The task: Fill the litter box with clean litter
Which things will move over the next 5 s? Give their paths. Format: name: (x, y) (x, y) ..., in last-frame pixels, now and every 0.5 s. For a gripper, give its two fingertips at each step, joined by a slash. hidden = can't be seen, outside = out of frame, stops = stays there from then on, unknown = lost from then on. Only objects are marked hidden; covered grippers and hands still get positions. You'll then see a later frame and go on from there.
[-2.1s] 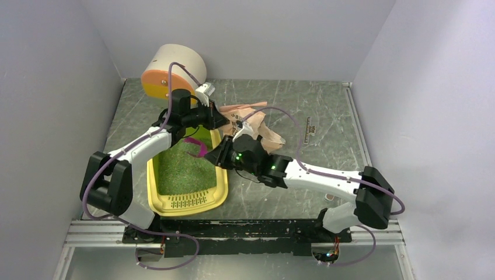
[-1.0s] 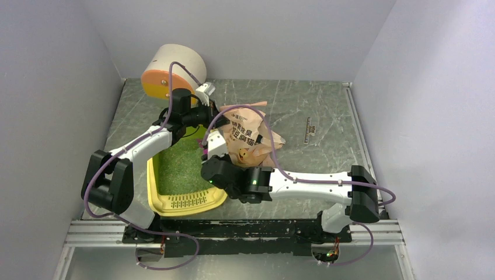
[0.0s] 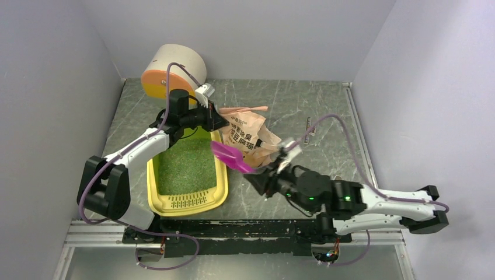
magenta plastic scoop: (234, 159) (274, 144) (309, 133) (307, 150) (303, 159) (301, 165) stops
robot's left gripper: (228, 122)/(228, 122) (229, 125)/(229, 125) (231, 127)/(231, 127) (231, 128)/(231, 128) (230, 129)/(230, 129) (230, 130)/(230, 130) (230, 130)/(230, 131) (231, 130)/(232, 130) (231, 130)/(232, 130) (230, 128)/(230, 128) (233, 124)/(235, 131)
robot's right gripper: (246, 172)/(250, 169) (294, 147)/(299, 148) (303, 139)/(308, 140) (306, 153)/(310, 156) (304, 160)/(309, 166) (305, 157)/(314, 165) (285, 155)/(293, 148) (272, 156)/(284, 145) (261, 160)/(269, 141) (262, 154)/(264, 148) (263, 147)/(263, 147)

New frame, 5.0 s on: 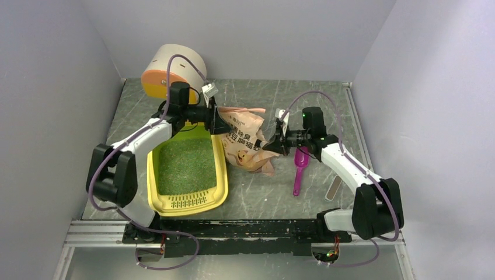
robot's left gripper: (231, 122)/(235, 130) (242, 130)/(242, 130) (235, 131)/(235, 131) (238, 132)/(238, 132) (240, 133)/(240, 134) (239, 134)/(239, 134) (237, 135)/(237, 135) (234, 136)/(234, 136) (232, 133)/(235, 137) (238, 136)/(238, 136) (226, 138)/(228, 142)
robot's right gripper: (263, 147)/(263, 147) (275, 136)/(275, 136) (279, 149)/(277, 137) (281, 141)/(279, 133) (277, 141)/(283, 136) (279, 141)/(290, 134) (276, 141)/(282, 134) (278, 136)/(278, 136) stops

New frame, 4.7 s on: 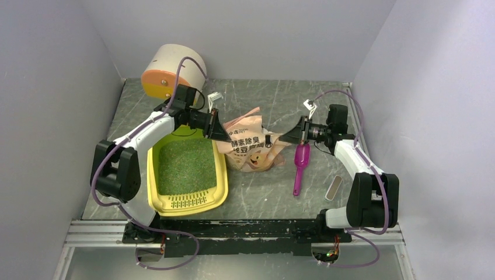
peach printed cat litter bag: (251, 142) (252, 142) (253, 142) (255, 142) (256, 140) (256, 140) (257, 142) (258, 145) (259, 149) stops
robot's left gripper: (230, 139)/(231, 140) (231, 144)/(233, 151) (233, 138)/(236, 146) (238, 144)/(239, 144) (231, 137)/(231, 137) (221, 121)/(226, 132) (266, 131)/(268, 147) (261, 135)/(263, 150) (260, 144)/(260, 145) (248, 142)/(248, 142) (248, 144)/(248, 145)
robot's right gripper: (280, 138)/(280, 138) (282, 136)/(282, 136) (282, 135)/(282, 135) (285, 135)/(285, 135) (287, 135)/(287, 135) (288, 135)/(288, 135) (288, 135)/(288, 135) (288, 135)/(288, 135) (288, 136)/(288, 136) (294, 130)/(298, 131) (279, 140)/(283, 137)

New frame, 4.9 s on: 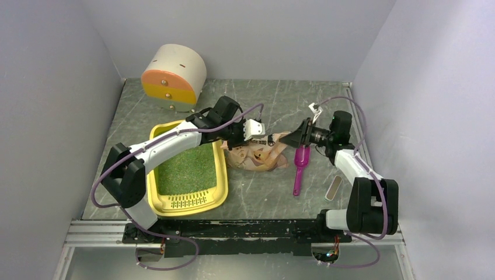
robot's left gripper: (248, 144)/(248, 144) (245, 142)/(246, 143) (247, 131)/(248, 144) (273, 144)/(270, 159) (274, 142)/(272, 152) (270, 149)/(270, 150) (268, 150)/(268, 150) (265, 151)/(265, 151) (264, 152)/(264, 152) stops
robot's right gripper: (280, 139)/(285, 136) (281, 136)/(281, 136) (281, 148)/(281, 148) (281, 149)/(281, 149) (282, 149)/(282, 149) (290, 144)/(289, 143) (287, 144)/(286, 143) (295, 141)/(295, 132) (296, 136)/(297, 120) (328, 119)/(348, 120) (317, 137)/(339, 129)

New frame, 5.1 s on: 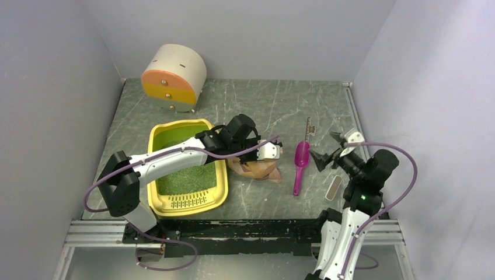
robot's left gripper: (262, 155)/(262, 155) (261, 156)/(261, 156) (262, 157)/(262, 157) (262, 156)/(262, 157) (252, 138)/(253, 152) (248, 148)/(248, 150) (245, 148)/(245, 149) (245, 144)/(246, 152) (248, 141)/(249, 151) (251, 129)/(253, 142) (249, 115)/(255, 134)
robot's right gripper: (310, 148)/(330, 132) (296, 162)/(306, 144) (276, 165)/(281, 146) (270, 161)/(273, 149) (273, 158)/(273, 157) (274, 153)/(274, 152) (282, 150)/(283, 149) (293, 123)/(314, 119) (313, 127)/(330, 137) (314, 128)/(325, 138) (311, 125)/(317, 130)

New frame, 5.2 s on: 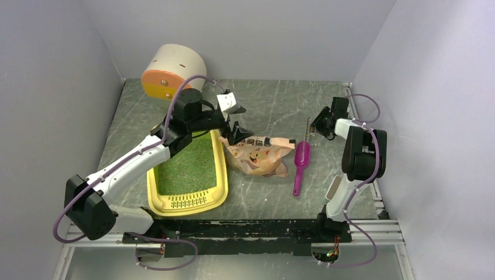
long metal bag clip: (309, 130) (307, 129) (308, 126) (310, 124) (311, 110) (286, 111) (269, 122) (263, 127) (261, 127) stops
robot's left gripper: (246, 110)/(254, 132) (240, 114)/(249, 136) (238, 114)/(248, 134) (233, 113)/(246, 130) (228, 110)/(245, 121) (237, 99)/(252, 102) (255, 108)/(266, 108) (259, 110)/(262, 110) (257, 109)/(260, 109) stops
robot's right gripper: (311, 125)/(317, 130) (311, 125)/(314, 127) (310, 126)/(311, 127) (314, 124)/(314, 124) (317, 111)/(317, 111) (289, 109)/(289, 109) (265, 120)/(265, 120) (260, 118)/(260, 118) (251, 125)/(265, 117) (262, 114)/(282, 107) (260, 118)/(275, 108)

